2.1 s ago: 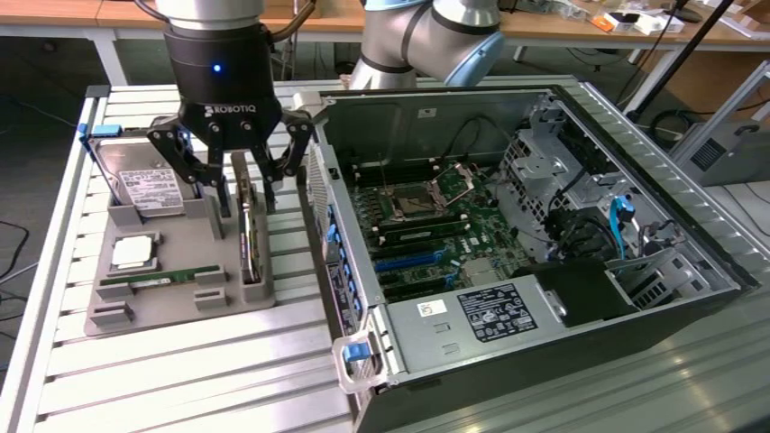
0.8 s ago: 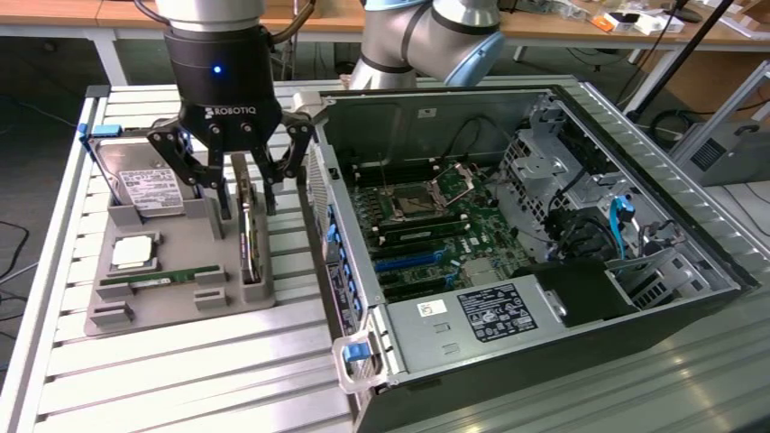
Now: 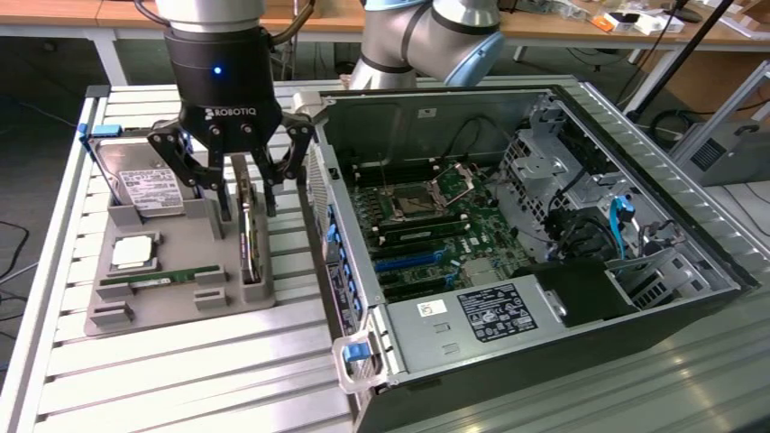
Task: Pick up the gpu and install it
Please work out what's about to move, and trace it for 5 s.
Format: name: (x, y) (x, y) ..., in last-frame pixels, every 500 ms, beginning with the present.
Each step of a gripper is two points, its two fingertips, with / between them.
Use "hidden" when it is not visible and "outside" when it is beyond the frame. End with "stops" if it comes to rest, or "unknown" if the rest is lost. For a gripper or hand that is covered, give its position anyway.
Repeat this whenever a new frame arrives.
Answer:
gripper: (269, 211)/(230, 215) (269, 212)/(230, 216) (269, 213)/(230, 217) (270, 214)/(230, 218) (270, 215)/(230, 219) (270, 216)/(230, 220) (270, 218)/(231, 222) (270, 215)/(231, 219) (268, 204)/(230, 207) (266, 193)/(229, 195) (266, 190)/(229, 192)

